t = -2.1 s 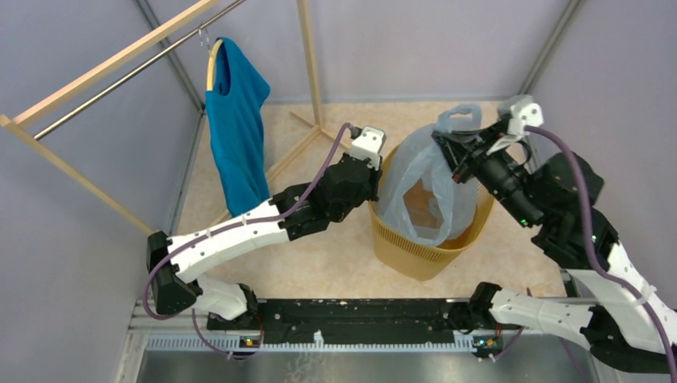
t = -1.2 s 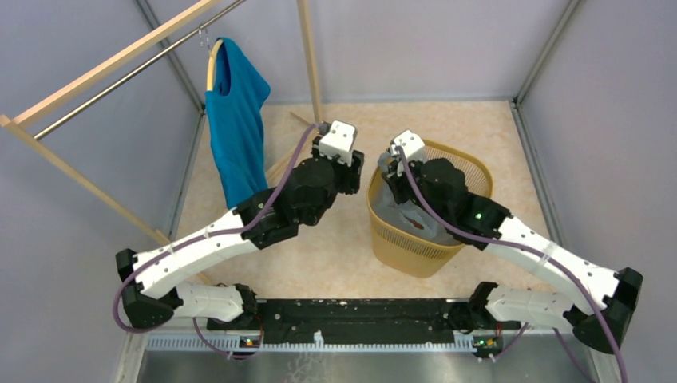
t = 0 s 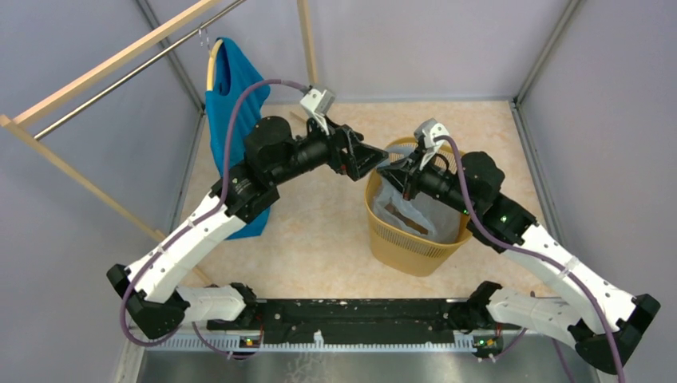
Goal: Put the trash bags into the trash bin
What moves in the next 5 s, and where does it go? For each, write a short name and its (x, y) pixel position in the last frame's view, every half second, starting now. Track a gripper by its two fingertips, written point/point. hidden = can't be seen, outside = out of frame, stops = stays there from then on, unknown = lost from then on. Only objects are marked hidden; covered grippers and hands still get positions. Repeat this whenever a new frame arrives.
translucent pale blue trash bag: (417, 202) (417, 199) (415, 196) (413, 193) (410, 189) (420, 193) (424, 199) stops
robot's left gripper: (364, 136)/(387, 152) (383, 146)/(393, 151) (379, 141)/(379, 141) (373, 134)/(373, 134) (358, 129)/(358, 129) (325, 132)/(325, 132) (322, 171)/(322, 171) (335, 200)/(335, 200) (342, 205)/(342, 205) (340, 208)/(340, 208) (336, 200)/(338, 201)
robot's right gripper: (378, 169)/(378, 169) (379, 169)/(379, 169) (389, 176)/(403, 164) (406, 183)/(427, 171) (445, 171)/(445, 171) (516, 198)/(516, 198) (535, 236)/(535, 236) (509, 242)/(509, 242) (489, 245)/(489, 245) (493, 235)/(498, 246) (483, 236)/(493, 244)

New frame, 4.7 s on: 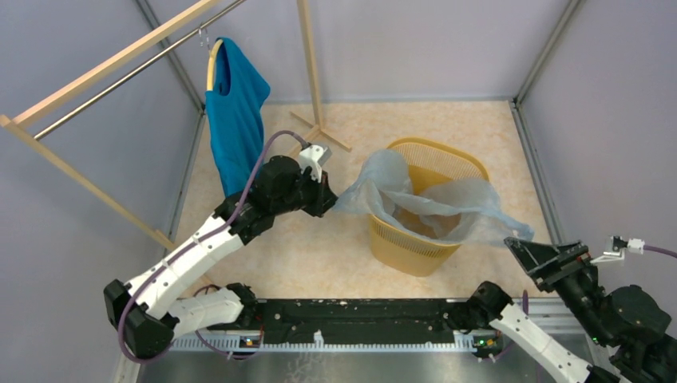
robot's left gripper: (338, 199)/(339, 200) (329, 198)/(340, 203) (326, 197)/(345, 217) (351, 199)/(364, 217) (361, 206)/(366, 214) (362, 209)/(362, 209) (360, 218)/(360, 218) (353, 222)/(353, 222) (348, 218)/(348, 218) (349, 215)/(349, 215) (355, 212)/(355, 212)
robot's right gripper: (507, 237)/(514, 247) (475, 223)/(483, 232) (477, 219)/(482, 229) (476, 221)/(482, 230) (478, 221)/(484, 230) (484, 221)/(489, 229) (488, 229)/(488, 229) (483, 241)/(483, 241) (482, 248)/(482, 248) (467, 251)/(467, 251) (473, 236)/(483, 242)

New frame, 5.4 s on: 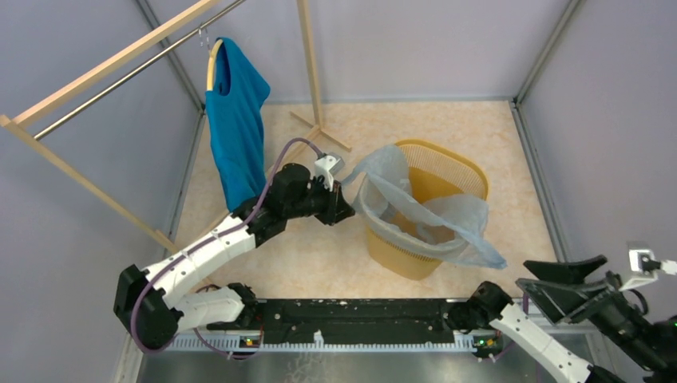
robot's left gripper: (352, 210)/(355, 212) (337, 207)/(355, 224) (330, 183)/(351, 201) (328, 165)/(354, 178) (333, 168)/(351, 178) (343, 167)/(355, 174) (359, 161)/(359, 161) (366, 150)/(366, 150) (375, 139)/(375, 139) (355, 131)/(373, 141) (366, 148)/(385, 168)
robot's right gripper: (519, 276)/(525, 260) (441, 215)/(463, 199) (451, 226)/(475, 201) (460, 224)/(476, 209) (472, 199)/(472, 199) (474, 190)/(474, 190) (478, 180)/(478, 180) (485, 163)/(485, 163) (499, 151)/(499, 151) (493, 150)/(493, 150) (488, 148)/(488, 148)

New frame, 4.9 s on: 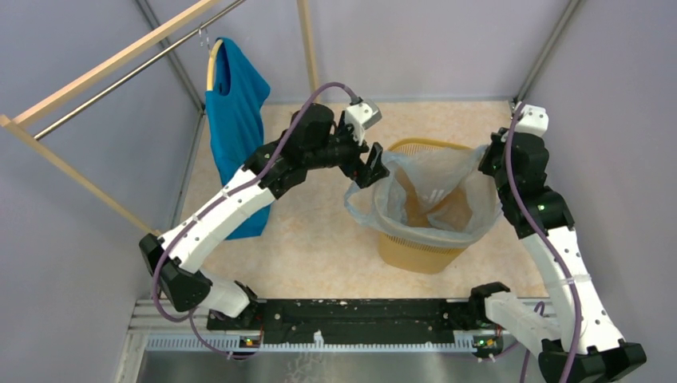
robot's left gripper: (369, 149)/(388, 171) (369, 146)/(378, 154) (378, 147)/(379, 149) (377, 136)/(377, 136) (381, 142)/(381, 142) (381, 147)/(381, 147) (381, 157)/(381, 157) (382, 158)/(382, 158) (378, 163)/(378, 163) (358, 159)/(369, 164) (338, 162)/(355, 172)
robot's right gripper: (488, 148)/(488, 148) (485, 148)/(495, 150) (497, 157)/(498, 157) (497, 151)/(497, 151) (500, 149)/(504, 150) (498, 154)/(498, 154) (498, 156)/(498, 156) (495, 171)/(495, 171) (480, 186)/(480, 186) (491, 172)/(505, 179) (480, 151)/(498, 153)

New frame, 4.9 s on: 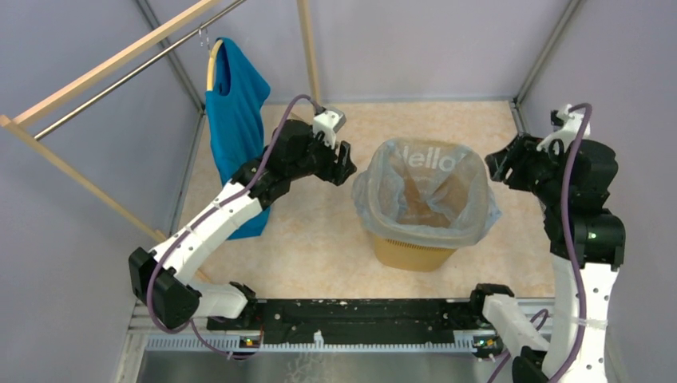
robot's left gripper: (338, 157)/(356, 168) (350, 180)/(361, 188) (356, 190)/(361, 193) (357, 191)/(361, 193) (357, 191)/(361, 194) (357, 191)/(361, 194) (357, 193)/(362, 196) (356, 195)/(361, 198) (357, 198)/(362, 201) (355, 198)/(362, 202) (345, 191)/(361, 200)
robot's right gripper: (487, 155)/(506, 159) (407, 175)/(423, 171) (415, 155)/(428, 155) (409, 171)/(424, 171) (405, 190)/(428, 185) (401, 216)/(423, 209) (400, 219)/(423, 212) (396, 209)/(420, 203) (394, 230)/(417, 223) (396, 208)/(422, 202) (409, 185)/(440, 179)

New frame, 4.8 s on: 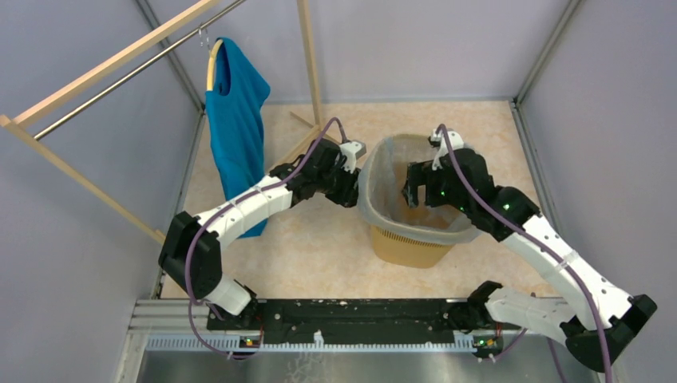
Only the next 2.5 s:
translucent pale blue trash bag: (424, 189) (424, 189) (423, 189) (471, 205) (493, 213) (490, 214)
yellow plastic trash bin: (423, 201) (423, 201) (423, 201) (470, 215) (491, 221) (491, 221)
robot's left gripper: (352, 196)/(362, 202) (333, 182)/(351, 191) (349, 186)/(368, 193) (396, 208)/(415, 218) (403, 207)/(426, 220) (304, 133)/(339, 149)
robot's right gripper: (403, 190)/(432, 184) (425, 183)/(456, 176) (445, 192)/(476, 179) (455, 200)/(485, 184) (462, 202)/(493, 186) (453, 167)/(488, 157)

